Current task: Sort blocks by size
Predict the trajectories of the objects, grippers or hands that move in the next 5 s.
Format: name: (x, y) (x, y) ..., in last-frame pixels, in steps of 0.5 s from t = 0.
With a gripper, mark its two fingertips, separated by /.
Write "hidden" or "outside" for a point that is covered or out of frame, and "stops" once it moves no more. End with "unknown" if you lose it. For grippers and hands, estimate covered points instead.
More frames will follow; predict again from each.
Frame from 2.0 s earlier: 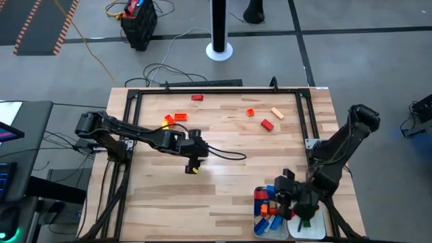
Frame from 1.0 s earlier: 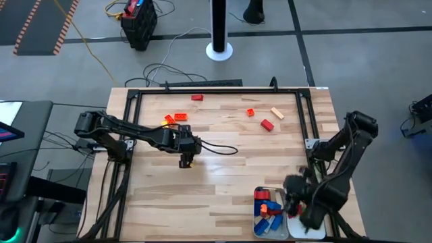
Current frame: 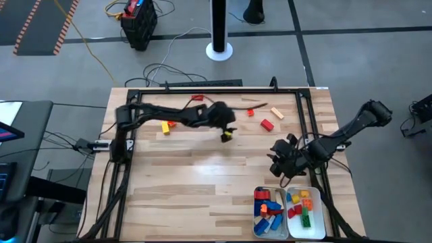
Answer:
small orange brick: (250, 112) (250, 112) (250, 112) (251, 112) (251, 113) (250, 113) (250, 115) (261, 109) (273, 102) (280, 98) (280, 98)
robot's left gripper: (233, 118)/(236, 129) (247, 110)/(251, 119) (248, 109)/(253, 120) (249, 107)/(253, 116) (250, 109)/(253, 117) (250, 112)/(251, 115) (248, 117)/(249, 119) (242, 131)/(242, 131) (240, 133)/(240, 134) (235, 130)/(235, 130) (208, 142)/(208, 142)
robot's right gripper: (267, 155)/(270, 149) (269, 164)/(271, 157) (266, 169)/(268, 163) (264, 171)/(266, 165) (264, 173)/(266, 166) (264, 173)/(265, 166) (263, 174)/(265, 167) (264, 178)/(265, 171) (264, 177)/(265, 170) (265, 172)/(267, 166) (262, 147)/(265, 142)

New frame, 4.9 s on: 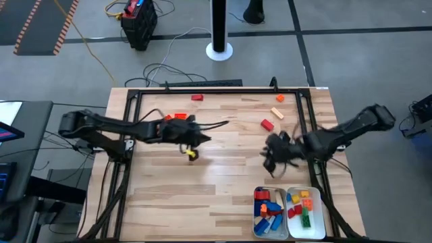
small orange brick: (280, 98) hidden (280, 98) (279, 98) (277, 99) (271, 104) (266, 107) stops
robot's left gripper: (211, 138)/(211, 138) (204, 143)/(205, 149) (203, 139)/(204, 149) (201, 134)/(203, 144) (201, 130)/(203, 140) (199, 132)/(202, 141) (199, 133)/(201, 142) (199, 135)/(201, 145) stops
robot's right gripper: (259, 155)/(262, 150) (272, 120)/(277, 116) (269, 102)/(277, 96) (274, 99)/(283, 94) (273, 100)/(282, 96) (266, 111)/(273, 105) (264, 108)/(272, 102) (263, 112)/(272, 108) (260, 111)/(268, 106) (264, 113)/(272, 108) (258, 112)/(263, 104)

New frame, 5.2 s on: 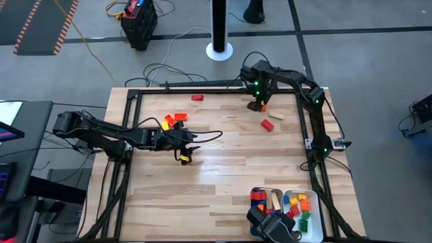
robot's left gripper: (198, 137)/(200, 146) (197, 138)/(199, 147) (197, 137)/(199, 147) (215, 124)/(217, 133) (243, 116)/(244, 126) (257, 109)/(260, 119) (262, 110)/(263, 121) (248, 112)/(249, 121) (229, 119)/(229, 128) (222, 126)/(223, 135) (221, 133)/(222, 141)
robot's right gripper: (260, 112)/(266, 105) (260, 108)/(269, 103) (265, 111)/(273, 104) (254, 118)/(261, 110) (259, 137)/(266, 128) (263, 144)/(270, 135) (265, 149)/(272, 140) (270, 141)/(279, 132) (265, 130)/(274, 123) (264, 130)/(272, 123) (265, 130)/(269, 127)

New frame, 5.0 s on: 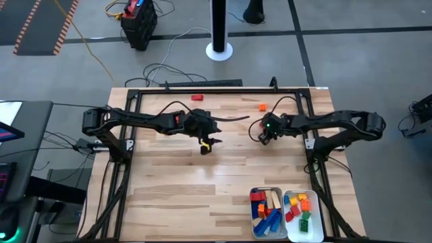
red rectangular block: (266, 125) (268, 152) (269, 180) (269, 183) (271, 197) (273, 207) stops
robot's right gripper: (265, 130)/(269, 127) (269, 160)/(270, 155) (271, 185)/(271, 180) (272, 183)/(273, 177) (274, 205)/(273, 198) (273, 210)/(276, 199) (273, 190)/(277, 178) (270, 140)/(279, 131) (261, 111)/(271, 106) (253, 108)/(264, 104) (255, 110)/(266, 107)

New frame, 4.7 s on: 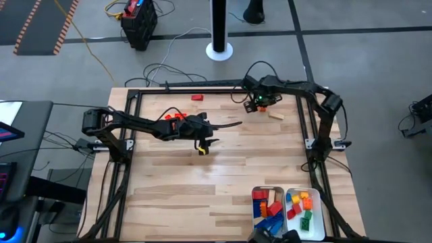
small orange brick: (263, 107) hidden hidden hidden hidden hidden hidden hidden (278, 165) (304, 205) (294, 206)
robot's right gripper: (255, 109)/(265, 106) (255, 114)/(266, 111) (258, 110)/(270, 109) (257, 107)/(268, 107) (256, 107)/(267, 106) (254, 108)/(265, 107) (257, 110)/(262, 109) (256, 124)/(261, 121) (272, 168)/(275, 163) (297, 202)/(303, 199) (296, 197)/(305, 194)

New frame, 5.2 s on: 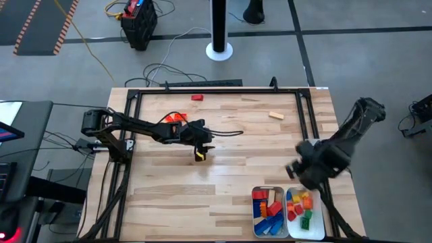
robot's left gripper: (214, 138)/(214, 147) (214, 144)/(214, 153) (215, 144)/(215, 152) (215, 144)/(215, 153) (215, 144)/(215, 153) (216, 144)/(216, 153) (216, 144)/(216, 153) (216, 144)/(216, 153) (214, 145)/(214, 154) (210, 142)/(211, 151) (187, 121)/(189, 129)
robot's right gripper: (294, 171)/(302, 167) (282, 131)/(290, 128) (273, 113)/(280, 110) (276, 116)/(281, 110) (279, 122)/(284, 114) (278, 120)/(283, 112) (273, 117)/(278, 109) (274, 120)/(278, 112) (271, 118)/(275, 110) (257, 120)/(264, 113) (240, 143)/(244, 134)

